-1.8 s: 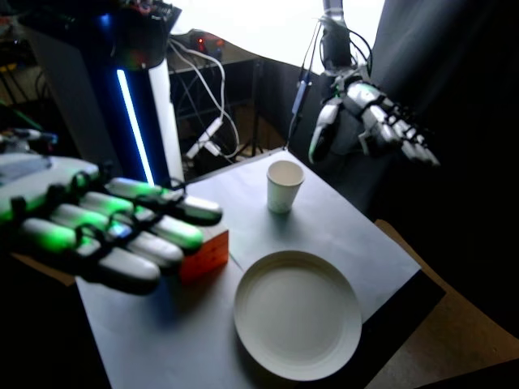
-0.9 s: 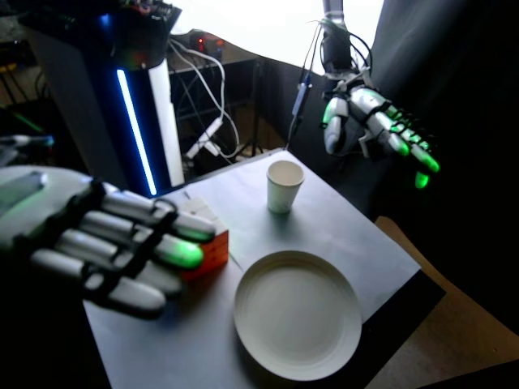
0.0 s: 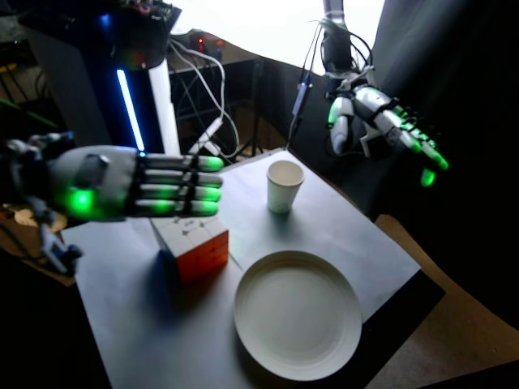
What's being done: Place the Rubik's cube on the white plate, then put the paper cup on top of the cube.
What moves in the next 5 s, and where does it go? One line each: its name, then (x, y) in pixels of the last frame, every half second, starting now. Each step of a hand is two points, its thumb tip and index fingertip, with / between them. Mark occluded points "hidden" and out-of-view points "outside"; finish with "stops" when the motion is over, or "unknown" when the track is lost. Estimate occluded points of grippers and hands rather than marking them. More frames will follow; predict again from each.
Rubik's cube: (191, 241) (191, 241) (191, 241) (189, 240) (191, 236) (221, 234) (257, 244) (292, 274) (305, 306) (314, 313) (314, 313)
left robot hand: (158, 182)/(223, 164) (169, 209)/(240, 203) (167, 214)/(237, 216) (166, 218)/(233, 225) (170, 214)/(233, 218) (197, 207)/(261, 202) (232, 214)/(302, 207) (272, 245)/(353, 247) (272, 251)/(367, 263) (245, 236)/(339, 244) (187, 229)/(265, 232)
right robot hand: (338, 153)/(418, 152) (338, 155)/(418, 155) (339, 157)/(416, 159) (340, 160)/(413, 162) (340, 162)/(410, 164) (340, 164)/(411, 166) (344, 164)/(415, 166) (349, 163)/(423, 163) (349, 162)/(423, 161) (347, 162)/(421, 164) (327, 155)/(399, 155)

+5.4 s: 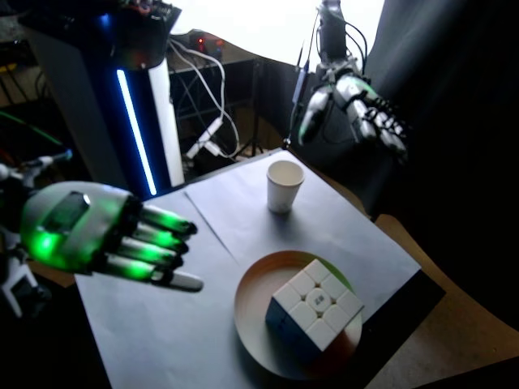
white paper cup: (284, 186) (284, 186) (281, 186) (278, 185) (277, 185) (283, 179) (293, 175) (306, 177) (329, 194) (341, 225) (339, 242)
left robot hand: (134, 225)/(195, 230) (130, 227)/(192, 238) (128, 228)/(191, 240) (126, 230)/(190, 242) (126, 230)/(189, 243) (126, 230)/(189, 243) (127, 230)/(189, 240) (128, 230)/(189, 239) (129, 231)/(190, 240) stops
right robot hand: (302, 143)/(371, 140) (272, 131)/(319, 142) (273, 144)/(305, 165) (274, 157)/(292, 189) (274, 161)/(286, 198) (278, 155)/(293, 191) (288, 149)/(303, 183) (299, 148)/(318, 180) (317, 158)/(351, 199) (325, 185)/(367, 236) (321, 203)/(375, 260)

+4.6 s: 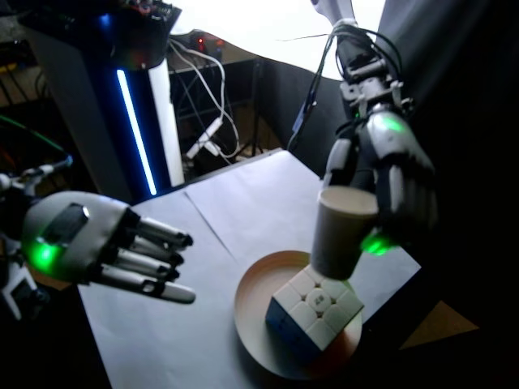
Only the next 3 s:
white paper cup: (342, 232) (338, 245) (335, 258) (331, 271) stops
left robot hand: (131, 232)/(192, 242) (132, 232)/(193, 244) (132, 232)/(194, 245) (132, 233)/(195, 246) (128, 230)/(189, 245) (122, 208)/(192, 213) (118, 194)/(193, 194)
right robot hand: (326, 191)/(369, 244) (319, 206)/(377, 264) (312, 222)/(385, 283) (306, 237)/(392, 303) (310, 181)/(412, 217) (310, 136)/(397, 147) (310, 109)/(388, 105)

